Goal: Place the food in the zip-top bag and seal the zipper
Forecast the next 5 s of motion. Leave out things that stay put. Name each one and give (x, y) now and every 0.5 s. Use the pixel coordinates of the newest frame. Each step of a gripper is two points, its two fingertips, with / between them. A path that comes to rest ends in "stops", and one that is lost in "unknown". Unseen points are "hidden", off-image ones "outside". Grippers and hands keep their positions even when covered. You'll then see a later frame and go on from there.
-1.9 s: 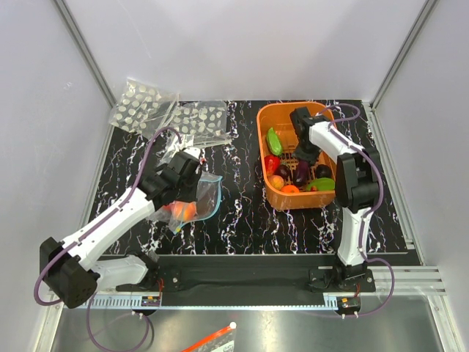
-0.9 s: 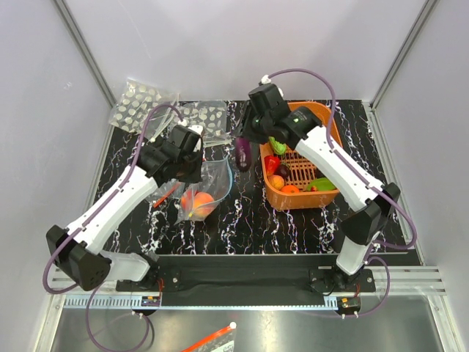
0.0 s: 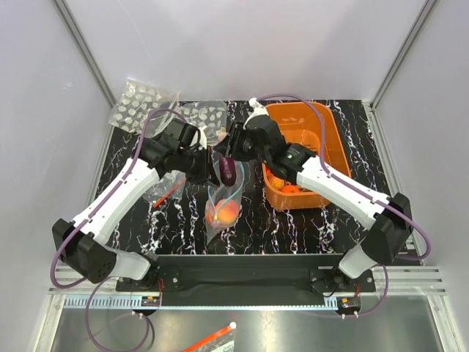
clear zip-top bag with blue zipper: (224, 194) (219, 197) (218, 194) (215, 193) (217, 196) (215, 193) (206, 183) (198, 187) (196, 187) (195, 187) (193, 184)
purple eggplant: (227, 169) (232, 184) (229, 183) (227, 180) (221, 171) (222, 189) (211, 183) (203, 188) (202, 188) (200, 187) (197, 184)
robot's left gripper: (219, 184)/(219, 184) (218, 182)/(218, 182) (214, 181)/(214, 181) (211, 179)/(211, 179) (213, 178)/(213, 178) (211, 174)/(211, 174) (197, 173)/(197, 173) (190, 181)/(190, 181) (189, 180)/(189, 180) (188, 180)/(188, 180) (184, 174)/(184, 174)
robot's right gripper: (217, 148)/(226, 149) (215, 158)/(231, 158) (229, 160)/(235, 160) (233, 160)/(235, 160) (225, 147)/(227, 146) (217, 168)/(241, 165) (251, 125)/(268, 130) (273, 132)/(288, 137) (272, 137)/(290, 142) (274, 145)/(285, 147) (278, 134)/(290, 137)

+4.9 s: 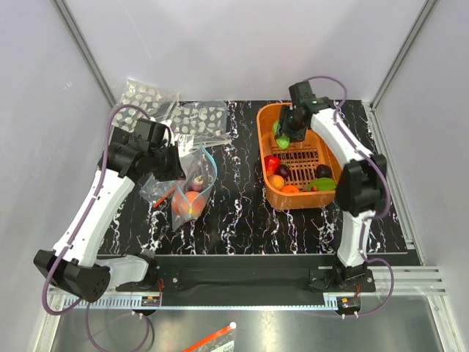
clear zip-top bag with blue zipper: (193, 186) (193, 174) (195, 172) (195, 174) (197, 177) (196, 178) stops
purple eggplant: (196, 186) (197, 175) (199, 175) (199, 176) (204, 179) (205, 182) (203, 184) stops
light green bumpy gourd: (281, 135) (255, 144) (217, 165) (214, 169) (201, 170) (194, 168) (194, 170) stops
red-yellow mango: (272, 164) (272, 164) (272, 164) (272, 164) (272, 164) (272, 164) (272, 164) (272, 164) (273, 164) (276, 163) (276, 140)
robot's left gripper: (185, 176)/(185, 176) (185, 166)/(185, 166) (192, 164)/(192, 164) (193, 166)/(193, 166) (192, 167)/(192, 167) (191, 167)/(191, 167) (190, 169)/(190, 169) stops
robot's right gripper: (277, 138)/(289, 141) (253, 149)/(264, 152) (215, 166)/(225, 174) (210, 167)/(221, 176) (197, 157)/(217, 173) (214, 148)/(230, 157) (269, 146)/(285, 151) (272, 154)/(290, 157) (266, 160)/(284, 163) (269, 159)/(284, 161) (271, 128)/(288, 131)

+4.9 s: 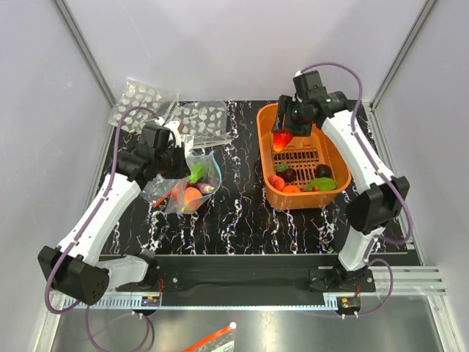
clear zip-top bag with blue zipper: (193, 183) (206, 175) (214, 181) (213, 181) (212, 179) (209, 179) (207, 180) (205, 181) (199, 175) stops
purple eggplant: (202, 187) (212, 180) (218, 183) (218, 183) (217, 183) (216, 183) (216, 183) (215, 184) (208, 176) stops
light green bumpy gourd: (195, 174) (204, 169) (209, 174) (207, 175) (205, 175) (204, 177) (201, 179) (199, 180) (192, 178) stops
red-yellow mango: (282, 139) (236, 147) (217, 160) (217, 168) (216, 172) (214, 173) (214, 170) (213, 168) (200, 166) stops
robot's left gripper: (190, 172)/(190, 172) (197, 162)/(197, 162) (205, 162)/(205, 162) (204, 163)/(204, 163) (203, 163)/(203, 163) (202, 163)/(202, 163) (183, 170)/(183, 170) (176, 166)/(176, 166) stops
robot's right gripper: (274, 132)/(290, 135) (225, 136)/(243, 137) (206, 152)/(225, 149) (214, 157)/(234, 154) (231, 163)/(248, 164) (232, 168)/(234, 168) (225, 150)/(225, 150) (227, 156)/(228, 157) (259, 145)/(274, 149) (289, 164)/(311, 172) (283, 169)/(302, 175)

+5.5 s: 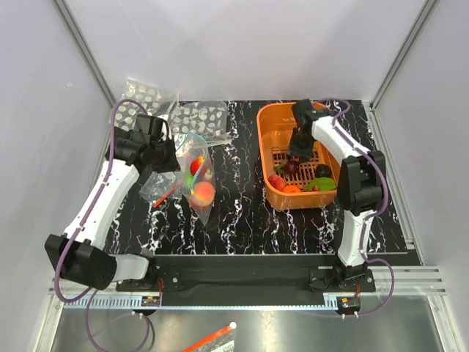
light green bumpy gourd: (191, 178) (192, 178) (192, 178) (193, 179) (197, 180) stops
red-yellow mango: (198, 165) (198, 165) (199, 165) (199, 166) (202, 165) (205, 165) stops
dark red plum: (292, 167) (287, 173) (297, 173) (298, 170) (298, 168) (296, 157) (285, 132) (244, 144) (204, 156) (200, 173) (200, 177)
robot's left gripper: (179, 168)/(179, 168) (182, 167)/(182, 167) (183, 167)/(183, 167) (185, 171)/(185, 171) (189, 174)/(189, 174) (191, 173)/(191, 173) (193, 169)/(193, 169) stops
robot's right gripper: (291, 161)/(298, 163) (294, 114)/(298, 115) (284, 139)/(304, 145) (292, 160)/(316, 165) (285, 166)/(307, 171) (290, 165)/(302, 168) (282, 117)/(295, 121) (218, 123)/(230, 125) (195, 155)/(208, 155) (194, 154)/(212, 153) (262, 134)/(274, 137)

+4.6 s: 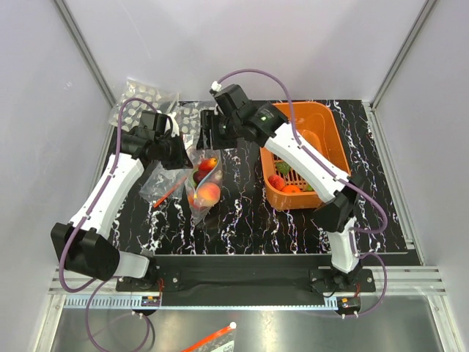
small green leafy sprig: (283, 167) (283, 167) (283, 167) (283, 167) (283, 167) (284, 170) (284, 171) (284, 171) (285, 171) (287, 173) (287, 158)
robot's right gripper: (199, 147)/(214, 147) (274, 140)/(286, 144) (282, 156)/(300, 163) (282, 160)/(296, 167) (280, 160)/(295, 167) (287, 164)/(292, 167) (285, 163)/(295, 168) (282, 166)/(302, 173) (278, 167)/(297, 172) (287, 170)/(289, 171) (288, 168)/(288, 168)

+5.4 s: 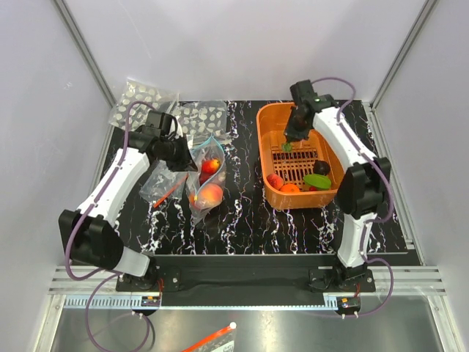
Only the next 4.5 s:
clear zip-top bag with blue zipper: (206, 178) (202, 183) (205, 185) (213, 182) (222, 181) (228, 181) stops
purple eggplant: (215, 179) (212, 188) (213, 191) (221, 188) (231, 188) (237, 186) stops
light green bumpy gourd: hidden hidden (196, 180) (205, 176) (216, 176) (223, 175) (225, 174) (225, 172) stops
red-yellow mango: (210, 166) (207, 172) (210, 174) (218, 171) (226, 171) (232, 170) (233, 168) stops
dark red plum: (205, 178) (201, 184) (203, 185) (210, 180) (219, 180) (225, 179) stops
small green leafy sprig: (287, 147) (279, 126) (270, 123) (261, 136) (255, 142) (245, 155) (240, 169) (238, 177) stops
robot's left gripper: (197, 168)/(197, 168) (192, 168)/(192, 168) (195, 170)/(195, 170) (203, 164)/(203, 164) (213, 163)/(213, 163) (219, 161)/(219, 161) stops
robot's right gripper: (289, 141)/(289, 141) (280, 105)/(280, 105) (269, 113)/(269, 113) (259, 126)/(259, 126) (255, 133)/(255, 133) (240, 150)/(240, 150) (235, 152)/(244, 157) (240, 152)/(253, 157) (256, 161)/(269, 166) (254, 167)/(254, 167)

